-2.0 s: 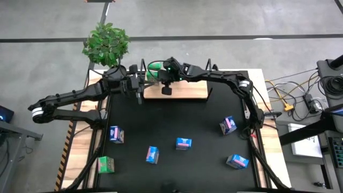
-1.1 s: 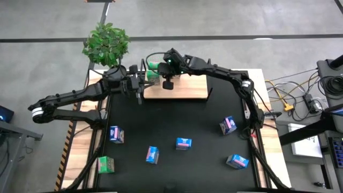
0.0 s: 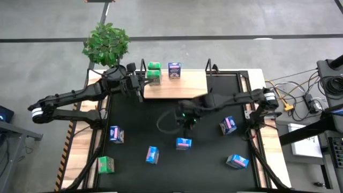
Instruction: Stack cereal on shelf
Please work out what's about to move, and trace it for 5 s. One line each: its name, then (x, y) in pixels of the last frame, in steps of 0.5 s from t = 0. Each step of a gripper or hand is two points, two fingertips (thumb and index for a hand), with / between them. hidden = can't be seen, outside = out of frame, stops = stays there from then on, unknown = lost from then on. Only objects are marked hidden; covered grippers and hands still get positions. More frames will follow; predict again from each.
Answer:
light blue cereal box: (184, 144) (184, 144) (184, 143) (183, 143) (183, 138) (185, 107) (191, 76) (194, 69) (194, 70) (195, 72) (196, 74)
human hand: outside outside outside outside outside outside (247, 192)/(244, 188) (246, 192)/(243, 187) (246, 192)/(241, 186) (244, 191)/(238, 185) (242, 191)/(237, 183)
robot's right gripper: (180, 126)/(180, 126) (184, 140)/(185, 137) (185, 147)/(186, 137) (186, 146)/(186, 139) (185, 143)/(185, 137) (188, 109)/(188, 104) (195, 74)/(196, 70) (197, 68)/(198, 64) (197, 71)/(198, 67) (198, 72)/(198, 69) (198, 74)/(198, 69)

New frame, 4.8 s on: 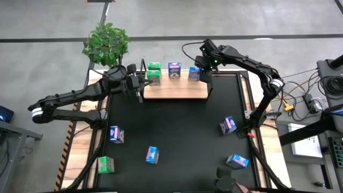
human hand: (242, 191)/(236, 183) (243, 191)/(237, 183) (239, 192)/(234, 185) (236, 192)/(231, 187) (235, 191)/(229, 184) (232, 192)/(228, 188) outside outside (225, 192)/(221, 188) outside outside
robot's right gripper: (198, 73)/(198, 69) (197, 74)/(198, 68) (195, 69)/(196, 65) (197, 69)/(197, 68) (196, 67)/(196, 67) (195, 72)/(195, 72) (192, 78)/(192, 78) (193, 75)/(193, 75) (193, 75)/(193, 75) (193, 74)/(193, 74) (189, 78)/(189, 78)

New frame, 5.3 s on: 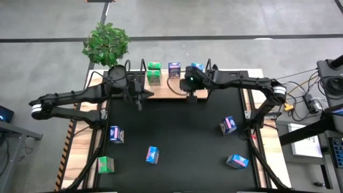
light blue cereal box: (152, 155) (152, 155) (152, 155) (152, 155) (152, 155) (152, 155) (152, 155) (153, 155) (153, 155) (155, 154) (167, 137)
robot's left gripper: (154, 94)/(154, 94) (153, 118)/(153, 118) (154, 137)/(154, 137) (151, 145)/(154, 149) (146, 147)/(155, 156) (149, 148)/(156, 157) (148, 148)/(155, 157) (148, 146)/(155, 155) (149, 148)/(156, 157) (152, 148)/(156, 155) (166, 133)/(166, 140)
robot's right gripper: (181, 86)/(181, 86) (182, 93)/(182, 93) (184, 94)/(184, 94) (184, 94)/(184, 94) (184, 94)/(184, 94) (184, 94)/(184, 94) (184, 94)/(184, 94) (184, 95)/(184, 94) stops

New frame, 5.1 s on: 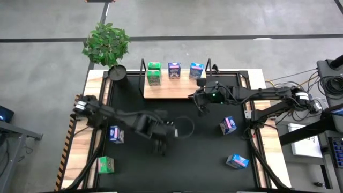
light blue cereal box: (170, 132) (180, 101) (186, 87) (189, 87) (191, 86) (192, 86) (192, 85) (192, 85) (192, 85) (192, 85) (195, 83)
robot's left gripper: (168, 129)/(168, 135) (177, 93)/(177, 98) (182, 82)/(183, 86) (187, 81)/(188, 85) (188, 81)/(189, 85) (190, 78)/(191, 85) (185, 82)/(185, 88) (172, 87)/(173, 93) (161, 88)/(162, 94) stops
robot's right gripper: (187, 97)/(187, 97) (194, 95)/(194, 95) (194, 95)/(194, 95) (194, 95)/(194, 95) (194, 95)/(194, 95) (194, 95)/(194, 95) (196, 96)/(196, 96) (191, 86)/(191, 86) (189, 80)/(189, 80) (188, 82)/(188, 81) (191, 77)/(192, 77)

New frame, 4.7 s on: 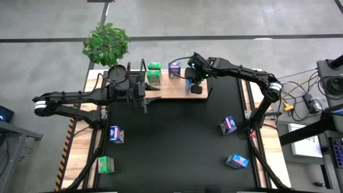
light blue cereal box: (192, 85) (195, 82) stops
robot's right gripper: (189, 80)/(189, 80) (192, 78)/(192, 78) (190, 79)/(190, 79) (191, 77)/(191, 77) (193, 75)/(193, 75) (198, 76)/(198, 76) (195, 76)/(195, 76) (195, 76)/(195, 76) (195, 76)/(195, 76) (194, 73)/(194, 73) (194, 63)/(194, 63)

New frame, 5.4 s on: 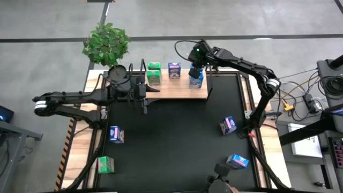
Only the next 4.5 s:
robot's right gripper: (192, 63)/(192, 63) (192, 66)/(192, 66) (192, 67)/(192, 67) (200, 65)/(200, 65) (204, 66)/(204, 66) (202, 65)/(203, 65) (204, 65)/(204, 64) (195, 71)/(195, 71) stops

